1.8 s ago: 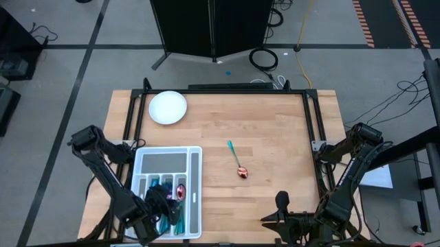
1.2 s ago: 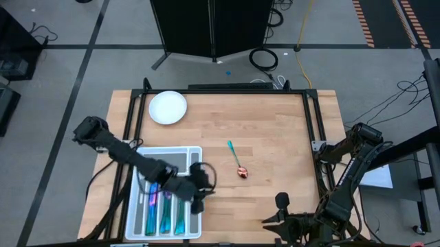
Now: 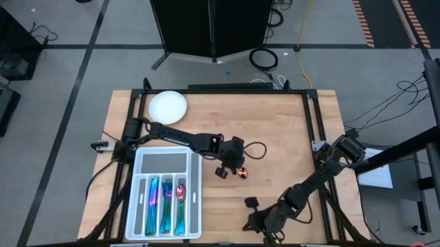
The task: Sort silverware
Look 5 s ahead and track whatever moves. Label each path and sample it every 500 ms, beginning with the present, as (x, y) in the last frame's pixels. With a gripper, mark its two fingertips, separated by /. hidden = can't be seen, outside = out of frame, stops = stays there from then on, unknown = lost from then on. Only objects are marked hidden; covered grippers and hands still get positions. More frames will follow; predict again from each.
iridescent spoon: (238, 161) (238, 161) (238, 161) (238, 161) (229, 163) (215, 165) (201, 168) (190, 181) (182, 202) (180, 206) (180, 206)
robot's left gripper: (240, 160)/(238, 163) (238, 157)/(236, 160) (238, 158)/(236, 161) (236, 159)/(235, 160) (239, 156)/(239, 156) (225, 143)/(225, 143) (196, 155)/(196, 155) (186, 180)/(187, 180) (182, 204)/(182, 204) (184, 207)/(184, 207) (173, 206)/(173, 206)
robot's right gripper: (242, 231)/(242, 231) (247, 230)/(247, 230) (248, 230)/(248, 230) (246, 229)/(246, 229) (247, 228)/(247, 228) (245, 227)/(245, 227) (244, 227)/(244, 227) (248, 230)/(248, 230) (255, 238)/(255, 238) stops

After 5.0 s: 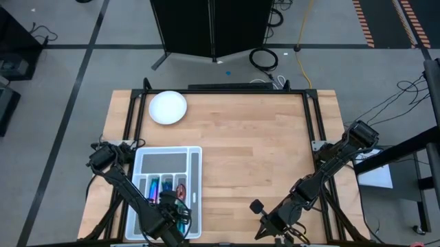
robot's left gripper: (173, 206)/(173, 206) (175, 210)/(175, 210) (174, 209)/(177, 210) (184, 212)/(187, 213) (216, 207)/(218, 209) (228, 177)/(228, 181) (203, 153)/(204, 156) (179, 148)/(179, 152) (178, 141)/(178, 145) (173, 133)/(174, 137) (169, 134)/(169, 137)
robot's right gripper: (255, 239)/(255, 239) (255, 239)/(255, 239) (255, 239)/(255, 239) (254, 239)/(254, 239) (243, 227)/(243, 227) (245, 195)/(245, 195) (253, 164)/(253, 164) (266, 156)/(266, 156) (265, 149)/(265, 149) (266, 144)/(266, 144) (267, 143)/(267, 143)

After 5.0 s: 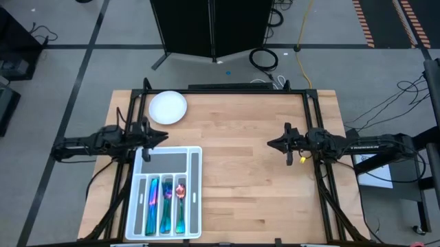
robot's left gripper: (169, 134)/(169, 137) (173, 142)/(173, 145) stops
robot's right gripper: (267, 143)/(267, 143) (267, 143)/(267, 143) (267, 142)/(267, 142) (267, 142)/(267, 142) (271, 145)/(271, 145) (274, 149)/(274, 149) stops

